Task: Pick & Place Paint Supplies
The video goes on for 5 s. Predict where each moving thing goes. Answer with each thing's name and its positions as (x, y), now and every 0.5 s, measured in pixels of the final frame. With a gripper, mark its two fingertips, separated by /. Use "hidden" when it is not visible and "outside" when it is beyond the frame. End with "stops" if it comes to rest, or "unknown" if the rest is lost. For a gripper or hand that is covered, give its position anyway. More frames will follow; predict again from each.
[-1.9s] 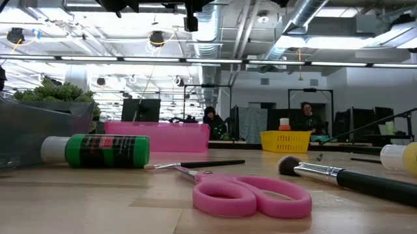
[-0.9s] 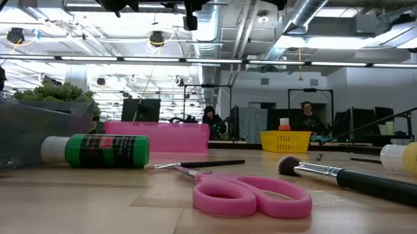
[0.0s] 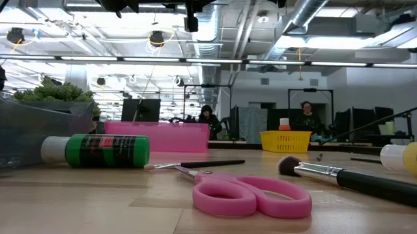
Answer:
purple paint bottle: hidden hidden (242, 1) (247, 22) (256, 56) (264, 91) (269, 106) (272, 117) (274, 124) stops
robot's left gripper: outside outside (228, 16)/outside (222, 39)/(229, 18) (217, 51)/(225, 31) (216, 53)/(223, 32) stops
robot's right gripper: outside outside outside (265, 16)/(266, 20) (259, 62)/(261, 64) (261, 85)/(264, 86) (275, 102)/(278, 103) (273, 109)/(276, 110) (269, 115)/(272, 116) stops

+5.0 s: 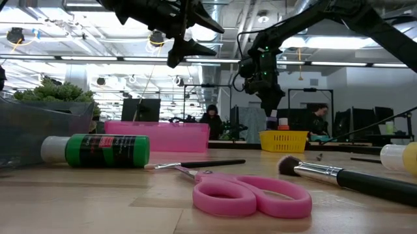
robot's left gripper: (215, 54)/(222, 34) (215, 54)/(222, 34) (215, 54)/(222, 34) (215, 54)/(222, 34) (215, 54)/(222, 34) (215, 54)/(222, 34) (214, 53)/(220, 31) (201, 36)/(204, 14) (170, 46)/(169, 21) (136, 66)/(127, 37) (127, 129)/(114, 125)
robot's right gripper: (269, 117)/(271, 117) (269, 121)/(271, 121) (269, 121)/(272, 121) (266, 121)/(269, 121) (266, 120)/(270, 121) (258, 103)/(265, 107) (261, 64)/(265, 73) (287, 26)/(291, 40) (298, 14)/(305, 35) outside/(301, 9) outside

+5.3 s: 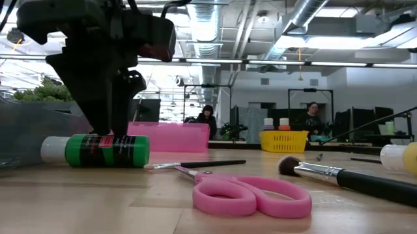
green paint bottle: (96, 151) (97, 151) (101, 150) (171, 71) (206, 13) hidden hidden hidden hidden hidden hidden
robot's left gripper: (122, 137)/(107, 134) (122, 150)/(107, 150) (123, 156)/(114, 157) (182, 84)/(183, 77) (227, 1)/outside outside outside outside outside outside outside

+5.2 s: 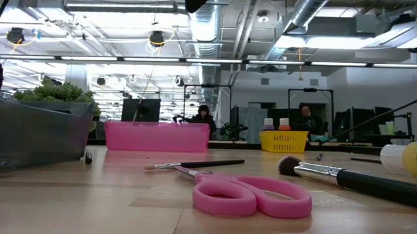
green paint bottle: hidden (267, 8) (271, 44) (277, 89) (281, 105) (280, 119) (277, 127) (272, 133) stops
robot's left gripper: outside outside outside (174, 8)/outside (174, 18)/(185, 8) (174, 19)/(186, 9) (175, 21)/(187, 11) stops
robot's right gripper: outside outside (267, 37)/(271, 39) (269, 80)/(273, 81) (274, 95)/(278, 96) (274, 109)/(278, 109) (267, 117)/(271, 118) (265, 123)/(270, 123) (265, 116)/(276, 118) (278, 79)/(286, 88) (330, 68)/(341, 80)

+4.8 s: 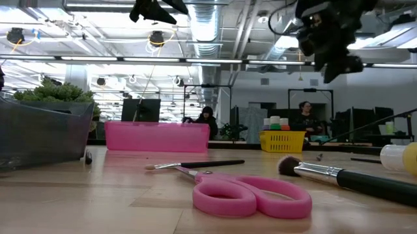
yellow paint bottle: (409, 159) (409, 159) (409, 159) (408, 159) (410, 159) (413, 159) (416, 159) hidden hidden (414, 162) (400, 162)
robot's left gripper: (176, 23)/(187, 14) (178, 21)/(188, 12) (180, 18)/(189, 8) (181, 18)/(190, 7) (181, 18)/(190, 7) (181, 18)/(190, 7) (181, 17)/(190, 7) (181, 18)/(190, 7) (182, 15)/(191, 2) stops
robot's right gripper: (318, 70)/(326, 82) (346, 87)/(365, 102) (386, 131)/(407, 144) (383, 155)/(407, 166) (386, 163)/(408, 171) (403, 170)/outside (391, 159)/(392, 159) outside outside outside (389, 141)/outside

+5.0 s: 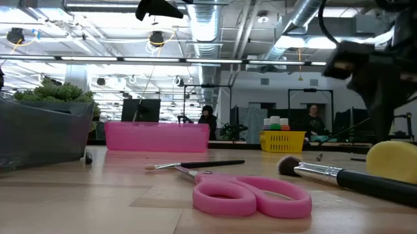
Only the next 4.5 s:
yellow paint bottle: (400, 162) (388, 161) (376, 159) (355, 157) (301, 153) (246, 150) (240, 150) (242, 150) (237, 149) (235, 148)
robot's right gripper: (389, 141)/outside outside outside (359, 155)/outside (308, 127)/(341, 145) (251, 129)/(273, 144) (245, 140)/(273, 152) (246, 139)/(277, 152) (229, 98)/(254, 118) (225, 101)/(225, 104)

